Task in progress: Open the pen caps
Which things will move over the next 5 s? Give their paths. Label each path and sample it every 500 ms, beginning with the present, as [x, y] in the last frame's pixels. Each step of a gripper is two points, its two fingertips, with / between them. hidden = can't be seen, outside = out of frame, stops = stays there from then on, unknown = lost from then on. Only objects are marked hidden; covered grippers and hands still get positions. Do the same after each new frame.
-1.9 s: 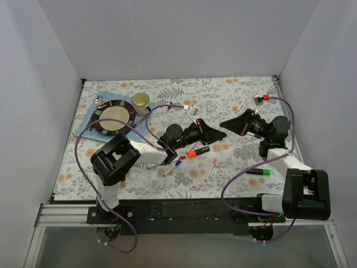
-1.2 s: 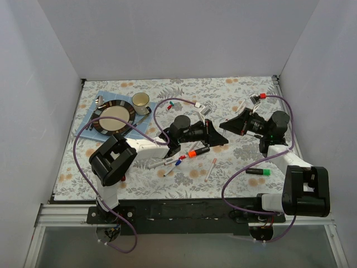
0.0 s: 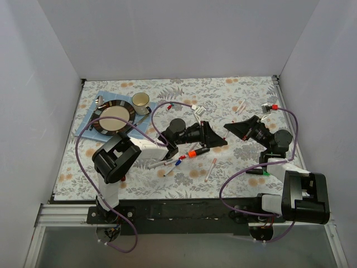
white pen with red tip: [229, 130] [229, 130] [230, 124] [237, 107] [244, 108] [244, 109] stops
small red pen cap: [224, 139] [224, 140] [214, 158] [195, 179] [179, 152] [174, 145] [173, 145] hidden hidden hidden [170, 112]
robot's left gripper: [225, 141]/[228, 142] [229, 143]/[229, 143] [214, 169]/[215, 169] [198, 181]/[199, 182] [180, 150]/[181, 150] [176, 148]/[177, 148] [176, 148]/[177, 148] [179, 128]/[181, 128] [171, 113]/[173, 113] [166, 109]/[171, 109] [163, 104]/[175, 104]
robot's right gripper: [225, 124]/[225, 124] [225, 124]/[225, 124] [229, 113]/[229, 113] [235, 100]/[235, 100] [248, 103]/[248, 103] [246, 109]/[247, 109] [245, 108]/[249, 110] [238, 116]/[240, 118] [233, 124]/[235, 124] [232, 126]/[234, 126] [231, 129]/[233, 128]

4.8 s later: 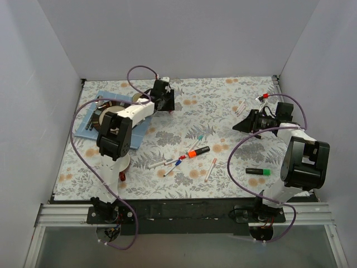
black highlighter with orange tip: [199, 151] [199, 151] [199, 151] [199, 152] [200, 153] [202, 151] [201, 154] [200, 158] [200, 159] [201, 160] [199, 151]
orange highlighter cap: [192, 154] [192, 154] [192, 154] [192, 154] [192, 155] [194, 152] [193, 155] [192, 158] [192, 161] [192, 162] [192, 155]
robot's left gripper: [165, 107]/[173, 107] [157, 107]/[174, 110] [152, 119]/[169, 124] [153, 119]/[169, 124] [157, 120]/[171, 125] [170, 140]/[179, 138] [186, 143]/[193, 142] [190, 155]/[196, 155] [194, 162]/[197, 162] [195, 164]/[197, 164] [192, 156]/[193, 157]
robot's right gripper: [233, 127]/[235, 126] [212, 145]/[214, 138] [201, 155]/[198, 144] [201, 158]/[199, 150] [201, 156]/[200, 152] [202, 148]/[201, 143] [201, 152]/[200, 147] [201, 160]/[199, 155] [200, 161]/[199, 156] [201, 163]/[200, 158] [204, 144]/[210, 127]

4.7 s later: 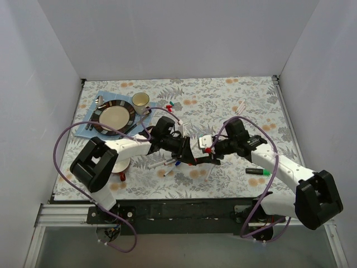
black highlighter with orange tip: [201, 160] [200, 145] [205, 136] [208, 134] [210, 135] [210, 136] [212, 135] [216, 131] [232, 110] [245, 114] [246, 112]
orange highlighter cap: [192, 163] [194, 151] [199, 143] [204, 142] [207, 144] [207, 145] [208, 145] hidden hidden hidden hidden
robot's left gripper: [195, 164]/[196, 164] [193, 152]/[195, 153] [202, 144]/[203, 145] [207, 142]/[208, 143] [210, 145]/[212, 146] [211, 145]/[215, 147] [214, 149]/[215, 151] [206, 169]/[207, 170] [196, 170]/[197, 171] [181, 148]/[183, 149] [180, 137]/[181, 137]
robot's right gripper: [201, 162]/[200, 148] [204, 140]/[210, 128] [204, 139]/[207, 132] [205, 136]/[206, 133] [207, 134]/[207, 134] [207, 135]/[207, 134] [207, 137]/[207, 137] [214, 130]/[214, 130] [234, 108]/[234, 109] [246, 115]/[247, 115] [245, 110]/[250, 113]

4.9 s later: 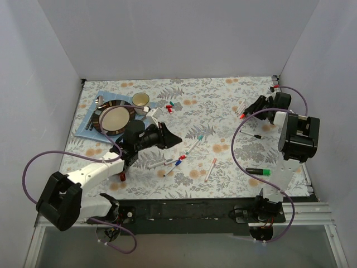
white pen with black tip: [250, 135] [250, 135] [250, 135] [250, 135] [250, 135] [250, 135] [250, 135] [250, 135] [250, 135] [249, 135] [235, 134]
small black pen cap: [258, 136] [258, 136] [258, 136] [258, 136] [258, 136] [258, 136] [258, 136] [258, 136] [258, 136] [255, 139] [238, 141]
robot's left gripper: [180, 139]/[181, 139] [179, 123]/[182, 123] [175, 112]/[177, 112] [170, 109]/[176, 109] [166, 105]/[177, 105] [158, 114]/[173, 119] [153, 120]/[168, 128] [154, 120]/[169, 129] [155, 121]/[170, 129] [158, 123]/[172, 131] [179, 143]/[186, 148]
robot's right gripper: [245, 110]/[249, 112] [245, 111]/[251, 114] [237, 118]/[242, 118] [236, 120]/[241, 119] [225, 129]/[229, 126] [223, 135]/[228, 127] [242, 129]/[246, 122] [244, 134]/[247, 129] [244, 136]/[247, 133] [246, 135]/[246, 135] [228, 125]/[228, 125]

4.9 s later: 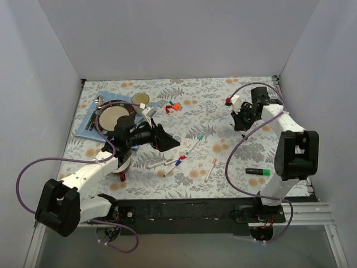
white pen with black tip: [240, 131] [219, 142] [221, 137] [223, 136] [224, 137] [225, 134] [242, 112] [248, 119] [248, 120] [246, 118] [245, 117]
small black pen cap: [244, 137] [220, 150] hidden hidden [223, 146] [223, 143] hidden hidden hidden hidden hidden
robot's left gripper: [173, 137]/[180, 143] [202, 152]/[212, 156] [220, 144]/[229, 147] [225, 145]/[227, 145] [228, 149]/[230, 150] [228, 148]/[229, 148] [204, 181]/[206, 181] [187, 145]/[189, 145] [178, 134]/[179, 134] [178, 119]/[180, 119] [171, 114]/[174, 114]
robot's right gripper: [235, 129]/[235, 129] [217, 137]/[217, 137] [220, 133]/[220, 133] [221, 130]/[221, 130] [219, 134]/[220, 132] [218, 130]/[219, 130] [235, 103]/[235, 103] [251, 115]/[251, 115] [249, 118]/[252, 120] [247, 117]/[251, 120] [244, 114]/[247, 116]

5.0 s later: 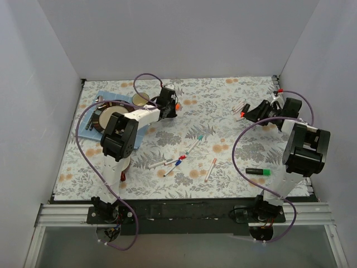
white pen with teal cap: [194, 145] [194, 145] [194, 145] [194, 145] hidden hidden [199, 146] [207, 133] [215, 130] [219, 130] [220, 129]
robot's left gripper: [171, 114]/[174, 114] [168, 112]/[176, 112] [170, 110]/[184, 113] [174, 131]/[186, 135] [144, 116]/[163, 120] [138, 113]/[158, 116] [137, 113]/[157, 116] [152, 116]/[169, 124] [185, 141]/[195, 146] [207, 138]/[216, 141] [220, 140]/[225, 142]
robot's right gripper: [244, 115]/[246, 117] [237, 119]/[240, 120] [215, 129]/[218, 124] [211, 154]/[211, 142] [196, 155]/[189, 146] [193, 152]/[189, 147] [194, 150]/[194, 149] [203, 136]/[203, 135] [217, 126]/[218, 126] [221, 123]/[221, 123] [221, 122]/[221, 122]

